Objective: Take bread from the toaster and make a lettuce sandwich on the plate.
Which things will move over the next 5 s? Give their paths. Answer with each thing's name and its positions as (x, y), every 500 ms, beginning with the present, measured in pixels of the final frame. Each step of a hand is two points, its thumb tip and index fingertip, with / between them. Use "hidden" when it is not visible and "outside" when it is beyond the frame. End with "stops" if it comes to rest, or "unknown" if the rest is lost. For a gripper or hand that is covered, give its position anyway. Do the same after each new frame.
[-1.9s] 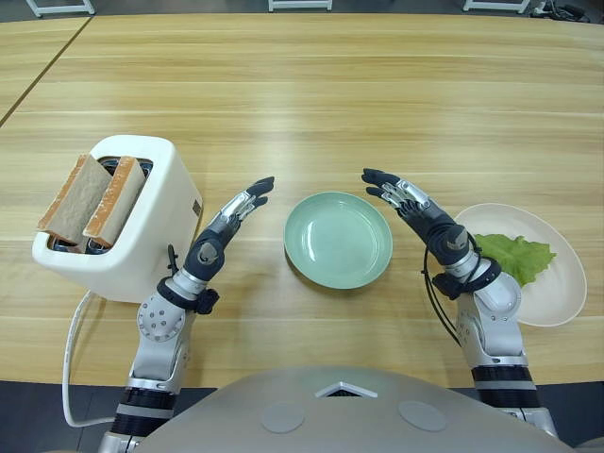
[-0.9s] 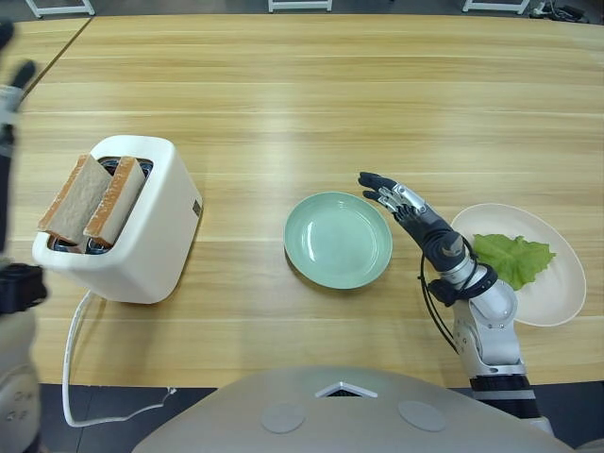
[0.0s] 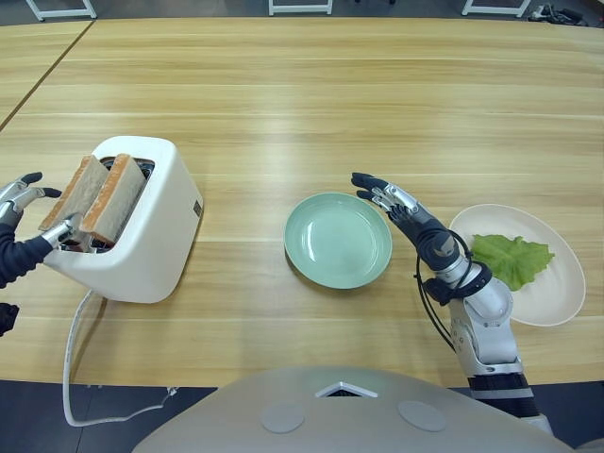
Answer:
white bread slice: (78, 198) (79, 201) (81, 199) (71, 159) (61, 119) (147, 147) (257, 192) (344, 229) (340, 236) (337, 240) (337, 240)
left robot hand: (80, 217)/(60, 193) (75, 217)/(59, 194) (83, 219)/(64, 194) (53, 172)/(38, 147) (22, 125)/(13, 99) (115, 154)/(113, 130) (238, 203)/(245, 181) (336, 244)/(348, 218) (330, 255)/(330, 200) (321, 262)/(314, 191) (312, 258)/(305, 188)
right robot hand: (444, 239)/(351, 180) (445, 239)/(352, 180) (446, 239)/(353, 180) (444, 237)/(353, 180) (441, 236)/(352, 179) (457, 230)/(379, 171) (477, 222)/(413, 160) (495, 223)/(447, 160) (501, 258)/(485, 204) (500, 277)/(501, 235) (502, 257)/(495, 233)

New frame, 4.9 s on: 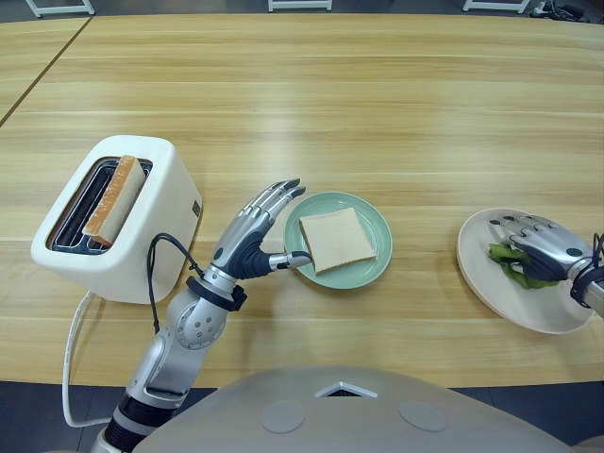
green lettuce leaf: (524, 262) (482, 222) (363, 206) (338, 225) (332, 228) (327, 231) (321, 234) (323, 233) stops
left robot hand: (312, 259)/(306, 189) (310, 254)/(302, 187) (303, 243)/(298, 178) (304, 246)/(299, 183) (306, 250)/(301, 187) (308, 254)/(302, 191) (310, 259)/(304, 194) (310, 260)/(304, 196) (310, 260)/(304, 198) (310, 261)/(304, 199) (294, 251)/(277, 163)
right robot hand: (509, 264)/(501, 241) (477, 228)/(472, 203) (363, 210)/(350, 188) (340, 233)/(326, 211) (343, 248)/(322, 217) (345, 263)/(319, 223) (348, 277)/(316, 228) (355, 279)/(322, 230) (362, 281)/(327, 232) (369, 283)/(333, 233) (385, 264)/(345, 203)

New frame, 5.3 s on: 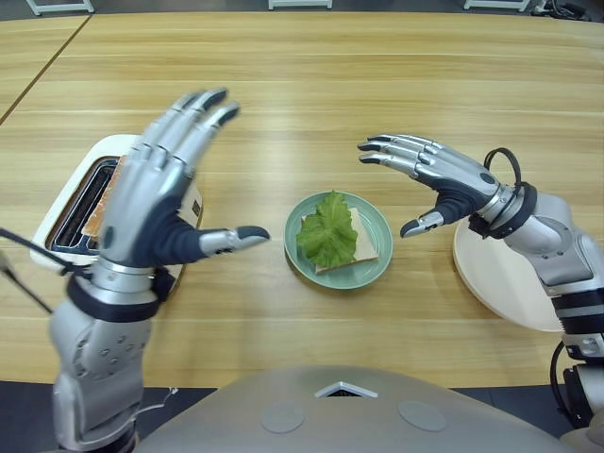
white bread slice: (339, 240) (339, 240) (339, 240) (339, 240) (339, 240) (338, 238) (338, 237) (337, 235) (337, 235) (336, 231) (329, 206)
white bread slice: (115, 202) (115, 202) (100, 183) (85, 165) (70, 146) (158, 171) (246, 196) (334, 221) (334, 221) (330, 216) (324, 191)
green lettuce leaf: (327, 231) (327, 231) (327, 231) (327, 231) (327, 231) (327, 230) (326, 229) (325, 227) (325, 227) (322, 223) (317, 199)
green plate: (338, 240) (338, 240) (338, 240) (338, 240) (338, 240) (338, 238) (338, 236) (339, 234) (339, 234) (337, 230) (330, 205)
left robot hand: (270, 235)/(238, 109) (142, 235)/(92, 183) (105, 211)/(67, 167) (68, 187)/(41, 151) (31, 162)/(15, 135) (132, 193)/(124, 165) (232, 224)/(232, 196) (332, 255)/(341, 226) (346, 283)/(350, 187) (289, 322)/(292, 313) (312, 269)/(313, 254)
right robot hand: (401, 233)/(359, 159) (393, 245)/(351, 173) (389, 248)/(348, 176) (385, 251)/(345, 180) (381, 254)/(343, 183) (387, 232)/(357, 163) (392, 210)/(371, 142) (397, 188)/(385, 122) (394, 237)/(364, 180) (404, 319)/(397, 312) (357, 271)/(355, 259)

